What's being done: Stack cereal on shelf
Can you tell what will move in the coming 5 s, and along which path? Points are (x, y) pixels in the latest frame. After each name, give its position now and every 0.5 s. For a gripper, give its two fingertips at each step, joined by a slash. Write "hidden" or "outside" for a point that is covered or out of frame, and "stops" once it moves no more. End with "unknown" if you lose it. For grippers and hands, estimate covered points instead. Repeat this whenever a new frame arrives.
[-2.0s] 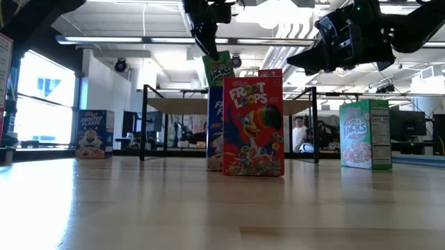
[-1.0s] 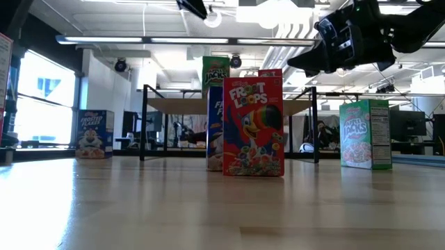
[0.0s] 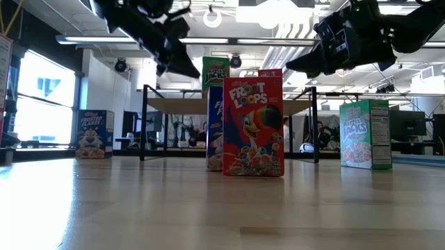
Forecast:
green Apple Jacks cereal box: (216, 78) (218, 79) (219, 82) (218, 83) (219, 83) (221, 83) (224, 83) stops
robot's left gripper: (201, 78)/(201, 78) (219, 96)/(219, 96) (221, 102)/(221, 102) (208, 87)/(208, 87) (206, 95)/(206, 95) (211, 98)/(211, 98) (210, 86)/(210, 86) (218, 87)/(218, 87) (228, 92)/(228, 92) (228, 95)/(228, 95) (213, 97)/(213, 97)

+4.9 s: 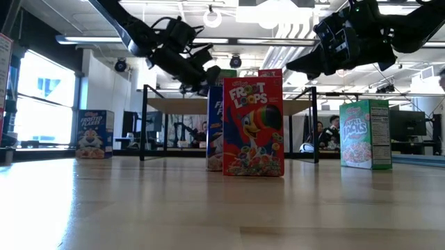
robot's left gripper: (220, 97)/(220, 97) (210, 95)/(210, 95) (210, 90)/(210, 90) (212, 85)/(212, 85) (216, 88)/(216, 88) (217, 86)/(217, 86) (217, 86)/(217, 86) (218, 84)/(218, 84) (216, 83)/(216, 83) (221, 77)/(221, 77) (215, 82)/(215, 82)
robot's right gripper: (286, 66)/(286, 66) (285, 69)/(285, 69) (281, 77)/(281, 77) (278, 78)/(278, 78) (280, 83)/(280, 83) (282, 86)/(282, 86) (282, 82)/(282, 82) (279, 81)/(279, 81) (278, 69)/(278, 69) (272, 86)/(272, 86) (273, 81)/(273, 81)

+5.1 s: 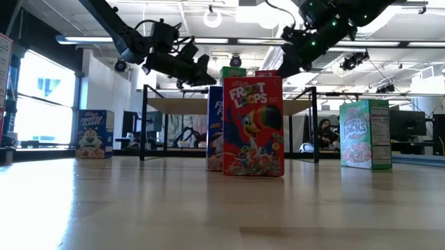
robot's left gripper: (217, 82)/(217, 82) (223, 67)/(223, 67) (241, 77)/(241, 77) (235, 95)/(235, 95) (230, 93)/(230, 93) (237, 89)/(237, 89) (241, 91)/(241, 91) (242, 92)/(242, 92) (245, 79)/(245, 79) (229, 67)/(229, 67) (198, 57)/(198, 57)
robot's right gripper: (272, 79)/(272, 79) (277, 79)/(277, 79) (276, 78)/(276, 78) (276, 78)/(276, 78) (276, 78)/(276, 78) (276, 78)/(276, 78) (275, 77)/(275, 77) (272, 82)/(272, 82) (276, 88)/(276, 88) (279, 83)/(279, 83) (275, 71)/(275, 71)

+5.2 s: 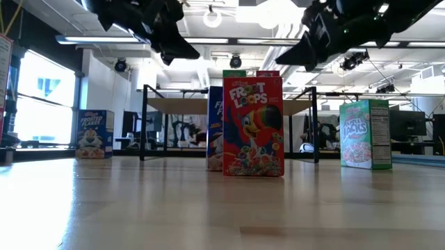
blue Frosted Flakes cereal box: (232, 128) (232, 128) (232, 128) (232, 128) (232, 128) (232, 128) (232, 128) (223, 115) (209, 83) (201, 69) (198, 73)
robot's left gripper: (199, 56)/(199, 56) (200, 47)/(200, 47) (190, 70)/(190, 70) (183, 80)/(183, 80) (182, 110)/(182, 110) (196, 108)/(196, 108) (195, 109)/(195, 109) (184, 72)/(184, 72) (180, 40)/(180, 40) (165, 32)/(165, 32) (166, 50)/(166, 50)
robot's right gripper: (275, 60)/(275, 60) (283, 48)/(283, 48) (297, 45)/(295, 54) (271, 51)/(269, 67) (256, 76)/(252, 91) (240, 85)/(235, 99) (233, 98)/(228, 109) (226, 88)/(223, 97) (206, 45)/(206, 55) (204, 24)/(205, 31) (199, 44)/(199, 50)

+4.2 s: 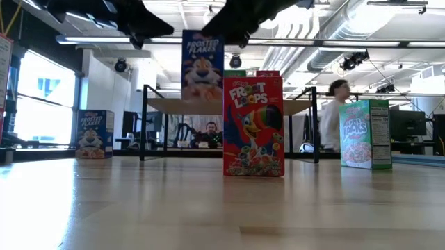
blue Frosted Flakes cereal box: (202, 66) (199, 71) (197, 75) (197, 78) (198, 79) (198, 79) (198, 79) (198, 79) (198, 80) (196, 82) (194, 83)
robot's left gripper: (173, 30)/(173, 30) (165, 39)/(165, 39) (168, 53)/(168, 53) (172, 57)/(172, 57) (178, 54)/(178, 54) (191, 45)/(191, 45) (200, 72)/(200, 72) (199, 82)/(199, 82) (202, 93)/(202, 93) (199, 95)/(199, 95) (195, 96)/(195, 96)
robot's right gripper: (202, 33)/(203, 43) (206, 28)/(208, 35) (196, 51)/(197, 56) (196, 57)/(197, 62) (195, 59)/(197, 64) (207, 29)/(209, 32) (213, 35)/(213, 36) (237, 44)/(237, 44) (253, 47)/(253, 47) stops

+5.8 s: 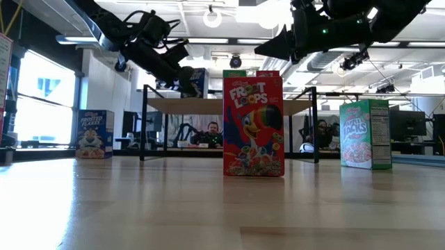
robot's left gripper: (197, 93)/(197, 93) (198, 91)/(198, 91) (200, 88)/(200, 88) (206, 90)/(206, 90) (199, 81)/(199, 81) (199, 61)/(199, 61) (202, 56)/(202, 56) stops
robot's right gripper: (254, 50)/(254, 50) (254, 50)/(254, 50) (254, 50)/(254, 50) (254, 52)/(254, 52) (254, 54)/(254, 54) (285, 50)/(285, 50) (355, 75)/(369, 79) (347, 104)/(367, 103) (338, 111)/(358, 111) (341, 111)/(358, 111) (343, 111)/(357, 111)

